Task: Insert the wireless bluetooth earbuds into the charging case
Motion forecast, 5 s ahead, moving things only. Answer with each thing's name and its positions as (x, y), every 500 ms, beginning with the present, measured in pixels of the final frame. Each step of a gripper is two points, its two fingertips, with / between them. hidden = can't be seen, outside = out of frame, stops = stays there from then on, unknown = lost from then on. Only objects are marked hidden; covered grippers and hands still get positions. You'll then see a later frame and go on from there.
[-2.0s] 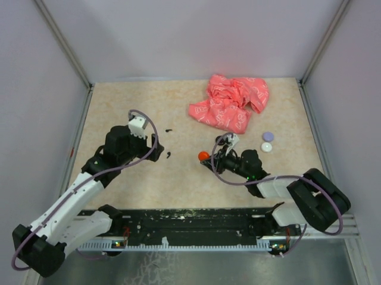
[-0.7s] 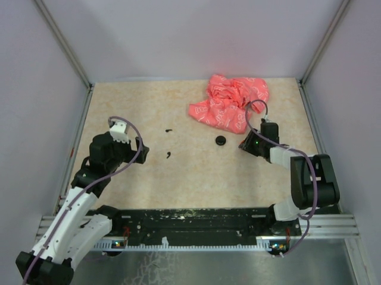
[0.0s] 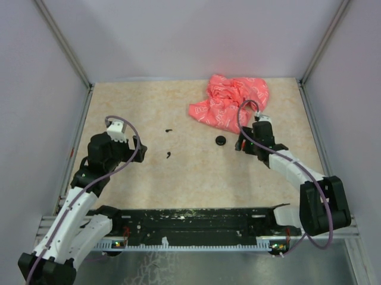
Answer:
black charging case: (220, 141) hidden hidden hidden hidden (192, 150) (190, 151) (188, 152) (188, 152) (186, 149) (181, 148)
robot's left gripper: (126, 144)/(146, 147) (125, 145)/(144, 147) (125, 145)/(144, 147) (126, 145)/(145, 147) (140, 145)/(155, 148) (155, 153)/(165, 152) (172, 153)/(179, 154) (181, 154)/(186, 154) (186, 152)/(188, 152) (185, 148)/(187, 149) (179, 145)/(181, 148)
robot's right gripper: (237, 146)/(251, 149) (218, 143)/(235, 142) (213, 143)/(228, 139) (213, 145)/(224, 142) (204, 154)/(212, 150) (191, 155)/(199, 150) (188, 156)/(195, 149) (185, 157)/(192, 149) (184, 158)/(191, 149) (186, 156)/(192, 147) (190, 159)/(195, 148)

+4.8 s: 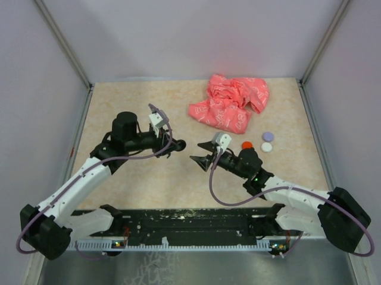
black charging case: (180, 145) (183, 153) (187, 158) (188, 160) (187, 161) (187, 160) (191, 160) (196, 160) (201, 155) stops
robot's left gripper: (179, 144)/(180, 146) (182, 151)/(182, 155) (186, 157)/(186, 160) (187, 158)/(187, 162) (187, 152)/(186, 165) (184, 147)/(186, 159) (182, 141)/(185, 154) (168, 136)/(178, 147) (161, 151)/(172, 152) (165, 153)/(172, 153) (166, 152)/(171, 152)
robot's right gripper: (190, 156)/(197, 145) (188, 164)/(191, 154) (186, 165)/(188, 157) (185, 164)/(186, 160) (185, 165)/(186, 161) (186, 165)/(186, 161) (186, 165)/(187, 161) (195, 166)/(196, 162) (199, 160)/(201, 157) stops

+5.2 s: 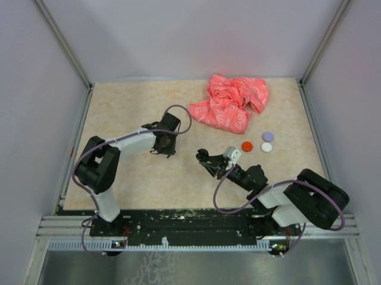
black charging case: (202, 155) (202, 157) (201, 158) (201, 159) (200, 157) (200, 151) (198, 151) (195, 155) (193, 157) stops
robot's left gripper: (167, 153)/(172, 153) (168, 154)/(171, 154) (168, 154)/(171, 154) (171, 154)/(173, 154) (177, 148)/(179, 149) (184, 152)/(185, 153) (189, 157)/(190, 158) (191, 158)/(191, 160) stops
robot's right gripper: (200, 160)/(202, 157) (200, 162)/(202, 158) (199, 163)/(201, 159) (199, 163)/(201, 160) (199, 162)/(201, 159) (197, 154)/(200, 151) (195, 156)/(197, 152) (192, 160)/(194, 156) (190, 162)/(192, 158) stops

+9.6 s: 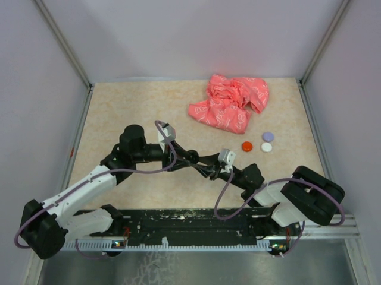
robot's left gripper: (191, 155)/(192, 163) (191, 154)/(192, 163) (194, 159)/(194, 168) (194, 155)/(195, 166) (181, 137)/(187, 148) (162, 135)/(174, 137) (160, 132)/(174, 129) (160, 128)/(172, 125) (158, 131)/(169, 129) (157, 136)/(165, 135) (159, 133)/(165, 133)
robot's right gripper: (189, 162)/(191, 158) (188, 163)/(190, 159) (187, 166)/(189, 162) (186, 168)/(188, 164) (188, 165)/(189, 161) (195, 158)/(198, 154) stops

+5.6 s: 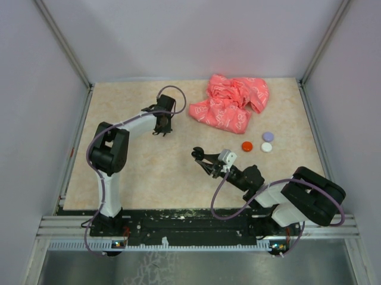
black charging case: (198, 153) (197, 154) (198, 153) (194, 148) (190, 142) stops
black earbud: (168, 130) (168, 132) hidden hidden (180, 138) hidden hidden hidden hidden hidden hidden
robot's left gripper: (162, 131)/(166, 131) (163, 133)/(165, 133) (163, 129)/(165, 129) (170, 126)/(171, 127) (175, 130)/(176, 131) (183, 133)/(184, 134) (186, 135)/(187, 136) (186, 134)/(186, 135) (186, 134)/(187, 135) (187, 135)/(187, 136) (185, 135)/(188, 140)
robot's right gripper: (196, 158)/(198, 154) (196, 158)/(198, 155) (196, 157)/(198, 154) (191, 148)/(193, 144) (186, 144)/(189, 140) stops

